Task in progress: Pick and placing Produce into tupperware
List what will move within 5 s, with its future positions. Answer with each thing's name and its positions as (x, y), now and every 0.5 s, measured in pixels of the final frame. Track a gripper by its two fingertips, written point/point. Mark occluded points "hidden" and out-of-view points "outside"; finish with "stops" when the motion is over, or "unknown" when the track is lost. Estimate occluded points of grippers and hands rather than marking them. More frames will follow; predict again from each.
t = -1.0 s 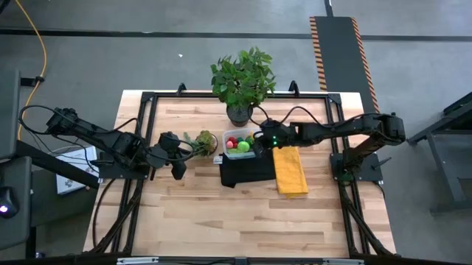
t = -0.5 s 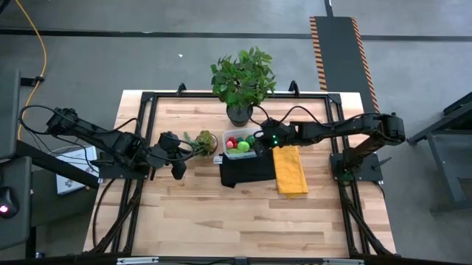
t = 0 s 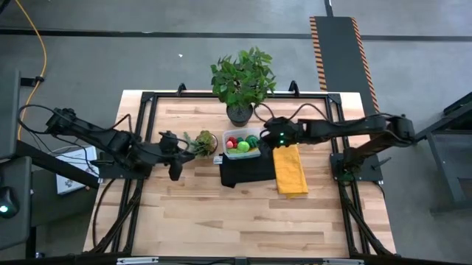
robot's left gripper: (194, 155)/(195, 156) (186, 142)/(186, 144) (175, 133)/(174, 135) (176, 142)/(175, 143) (177, 145)/(176, 146) (174, 146)/(173, 148) (175, 155)/(174, 157) (177, 161)/(176, 163) (181, 158)/(180, 160) (180, 159)/(179, 161) (171, 171)/(169, 173)
robot's right gripper: (257, 142)/(259, 140) (269, 133)/(270, 131) (297, 127)/(295, 123) (296, 132)/(295, 129) (303, 137)/(301, 135) (316, 140)/(313, 137) (320, 141)/(317, 138) (317, 142)/(314, 140) (317, 141)/(314, 139) (318, 135)/(316, 132) (318, 149)/(314, 146)

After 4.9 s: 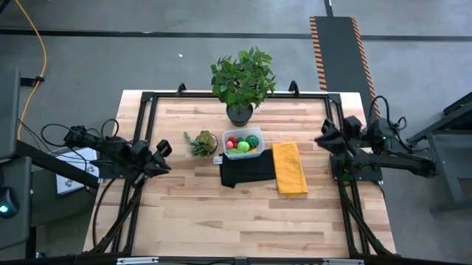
robot's left gripper: (170, 170)/(168, 172) (175, 172)/(173, 173) (175, 172)/(173, 173) (175, 173)/(174, 175) (178, 174)/(177, 176) stops
robot's right gripper: (314, 142)/(312, 139) (308, 146)/(306, 142) (306, 146)/(304, 143) (297, 145)/(296, 141) (293, 148)/(292, 145) stops

